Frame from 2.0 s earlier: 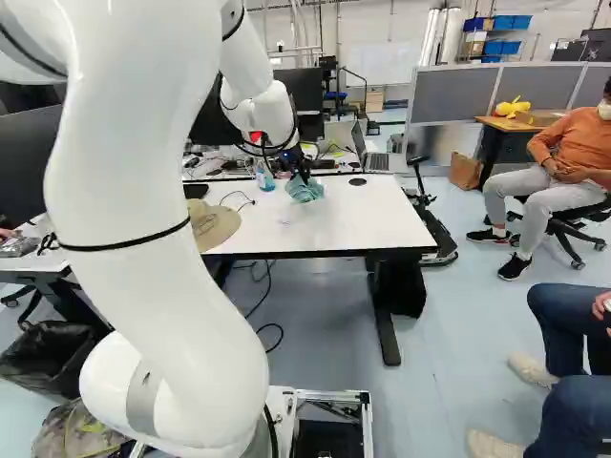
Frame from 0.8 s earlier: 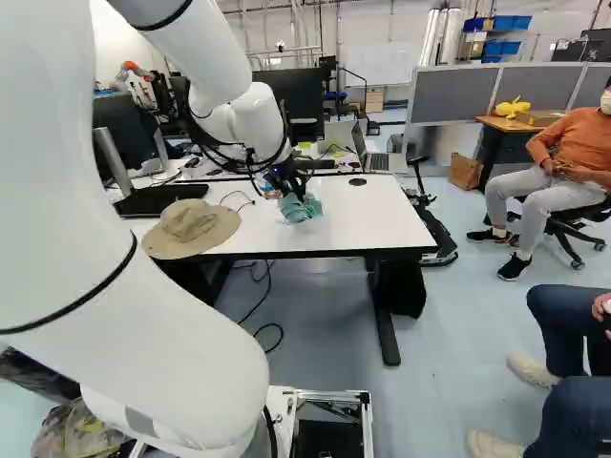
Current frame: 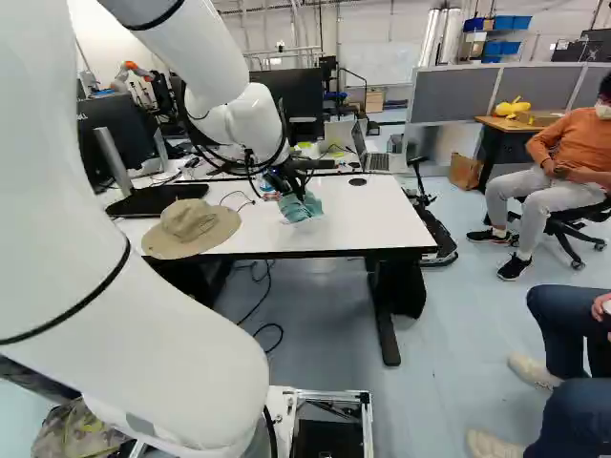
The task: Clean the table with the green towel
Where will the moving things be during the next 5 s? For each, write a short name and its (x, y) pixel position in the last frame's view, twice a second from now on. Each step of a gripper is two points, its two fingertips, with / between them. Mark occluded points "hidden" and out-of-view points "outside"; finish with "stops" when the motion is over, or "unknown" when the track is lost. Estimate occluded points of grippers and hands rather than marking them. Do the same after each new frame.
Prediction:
green towel: (300, 207) (300, 207) (300, 206) (292, 214) (291, 218) (291, 220) (290, 223) (289, 224) (289, 223) (288, 218) (282, 213)
robot's right gripper: (299, 203)/(305, 203) (300, 202)/(306, 203) (296, 201)/(302, 201) (288, 209)/(294, 209) (288, 212)/(294, 212) (287, 218)/(293, 218) (286, 224)/(292, 225) (286, 225)/(292, 225) (287, 224)/(293, 224) (289, 217)/(295, 217) (284, 211)/(289, 211)

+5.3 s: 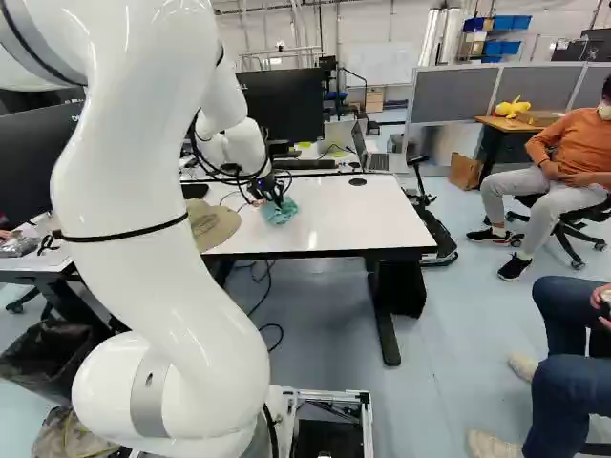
green towel: (279, 211) (268, 215) (272, 220) (286, 220) (290, 213) (283, 210) (276, 212) (273, 216) (284, 219) (289, 218) (286, 215)
robot's right gripper: (276, 211)/(282, 210) (267, 215)/(273, 215) (272, 221)/(278, 221) (286, 220)/(291, 220) (290, 213)/(296, 213) (282, 209)/(287, 209) (270, 212)/(276, 211) (271, 218)/(277, 217) (284, 219)/(290, 219) (287, 217)/(293, 217) (284, 212)/(290, 212)

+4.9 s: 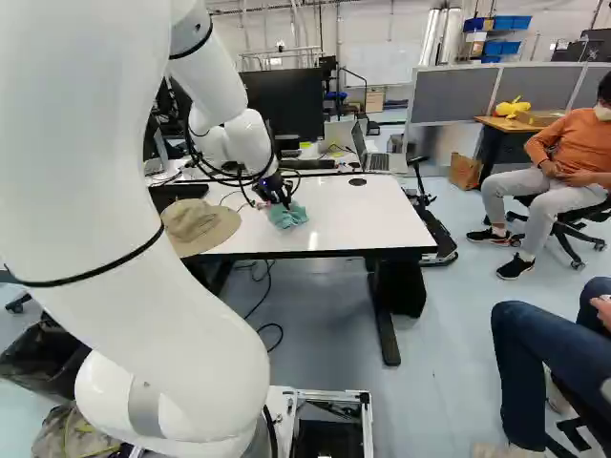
green towel: (287, 215) (283, 215) (284, 214) (284, 214) (284, 216) (299, 212) (319, 204) (337, 201) (355, 198) (373, 195) (389, 193)
robot's right gripper: (284, 212)/(290, 212) (281, 212)/(288, 212) (280, 215)/(287, 215) (284, 214)/(291, 215) (284, 216)/(291, 217) (299, 212)/(306, 213) (319, 203)/(326, 204) (337, 200)/(344, 201) (357, 196)/(363, 198) (374, 194)/(381, 196) (390, 191)/(397, 193)

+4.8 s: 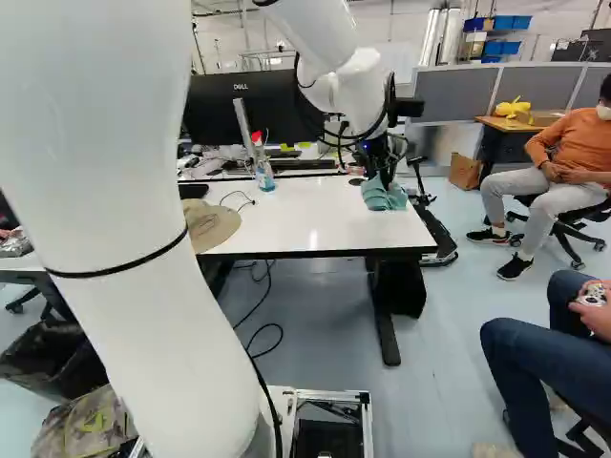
green towel: (384, 194) (394, 192) (390, 214) stops
robot's right gripper: (383, 192)/(390, 194) (393, 190)/(400, 192) (381, 185)/(413, 193) (375, 182)/(419, 192) (371, 183)/(413, 192) (360, 185)/(401, 193) (343, 188)/(383, 195) (321, 194)/(360, 199) (297, 202)/(336, 206) (279, 210)/(320, 212) (267, 216)/(309, 216)

